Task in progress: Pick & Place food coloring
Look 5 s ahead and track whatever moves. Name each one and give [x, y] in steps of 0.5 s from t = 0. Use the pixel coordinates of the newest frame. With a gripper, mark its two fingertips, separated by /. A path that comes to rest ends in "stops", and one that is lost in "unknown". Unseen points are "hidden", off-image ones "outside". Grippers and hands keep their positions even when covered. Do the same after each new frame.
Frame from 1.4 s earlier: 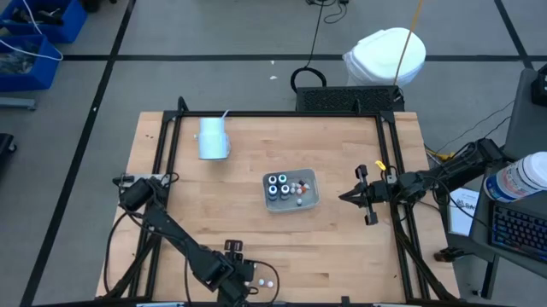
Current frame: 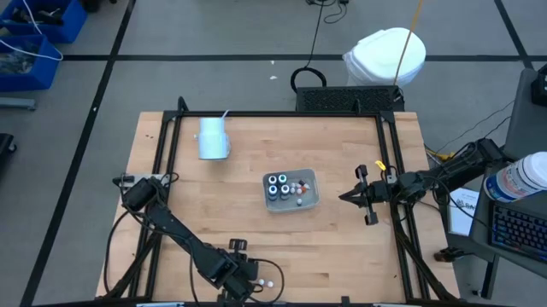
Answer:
robot's left gripper: [246, 266]/[244, 275] [245, 264]/[243, 274] [242, 267]/[242, 273] [235, 263]/[234, 268] [274, 225]/[273, 231] [307, 181]/[306, 186] [310, 170]/[309, 175] [310, 182]/[309, 187] [307, 186]/[306, 190] [306, 184]/[306, 188] [302, 184]/[301, 193]

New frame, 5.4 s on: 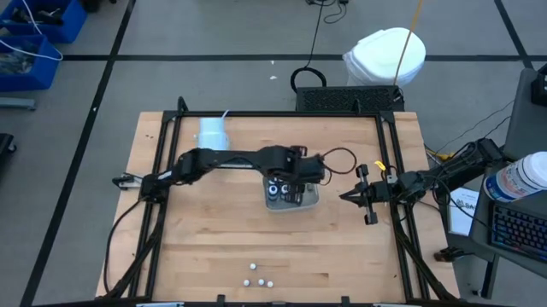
robot's left gripper: [304, 170]/[303, 182] [260, 171]/[260, 181] [216, 207]/[217, 207] [230, 214]/[230, 214] [217, 193]/[217, 193] [217, 188]/[217, 188] [219, 186]/[219, 186] [232, 198]/[232, 199] stops
robot's right gripper: [340, 195]/[340, 195] [340, 195]/[340, 195] [340, 195]/[340, 195] [339, 196]/[339, 196] [337, 198]/[337, 198] [329, 203]/[329, 203] [297, 233]/[297, 233] [279, 258]/[279, 258] [267, 280]/[267, 280] [270, 285]/[268, 282] [291, 265]/[291, 265]

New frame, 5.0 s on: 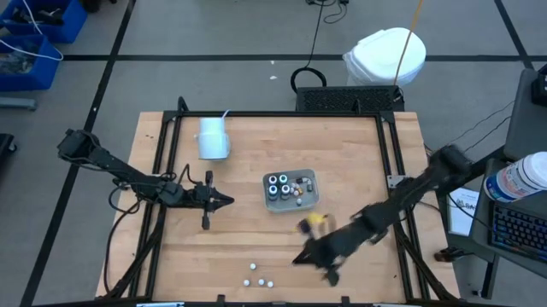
robot's left gripper: [235, 200]/[235, 202] [235, 204]/[235, 206] [239, 212]/[239, 212] [249, 270]/[249, 270] [250, 277]/[250, 284] [252, 276]/[250, 293] stops
robot's right gripper: [291, 265]/[291, 265] [333, 210]/[333, 210] [341, 206]/[341, 206] stops

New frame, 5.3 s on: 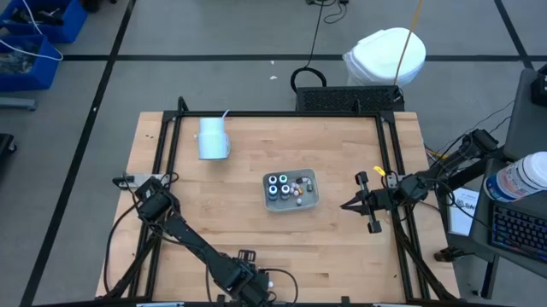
robot's left gripper: [250, 277]/[247, 290] [244, 285]/[244, 289] [259, 247]/[258, 252] [292, 198]/[291, 203] [309, 179]/[308, 183] [308, 184]/[307, 188] [303, 188]/[302, 191] [305, 183]/[302, 192] [294, 198]/[291, 212] [258, 267]/[256, 271] [233, 234]/[233, 235]

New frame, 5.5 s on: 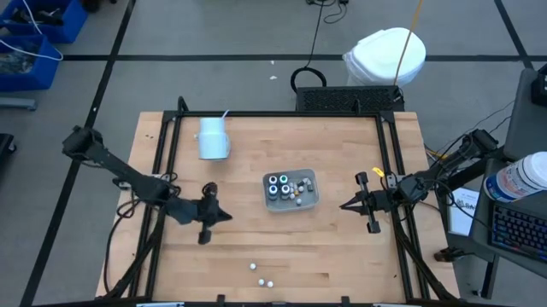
robot's left gripper: [233, 218]/[233, 218] [245, 218]/[245, 219] [245, 219]/[245, 220] [239, 218]/[239, 221] stops
robot's right gripper: [341, 206]/[341, 206] [339, 207]/[339, 207] [304, 226]/[304, 226] [257, 266]/[257, 266] [261, 284]/[261, 277] [265, 293]/[264, 280] [268, 291]/[267, 277] [269, 287]/[269, 273] [270, 288]/[270, 275] [268, 292]/[267, 281] [268, 292]/[268, 281]

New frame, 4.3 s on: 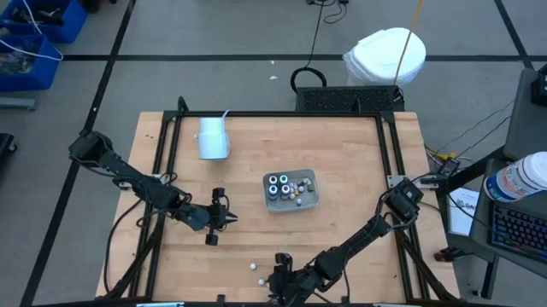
robot's right gripper: [268, 294]/[267, 282] [268, 290]/[268, 279] [267, 291]/[267, 280] [268, 287]/[268, 283] [269, 290]/[269, 283] [270, 292]/[269, 283] [270, 292]/[270, 285] [277, 283]/[276, 279] [297, 210]/[298, 207] [299, 189]/[300, 187] [300, 191]/[301, 188]

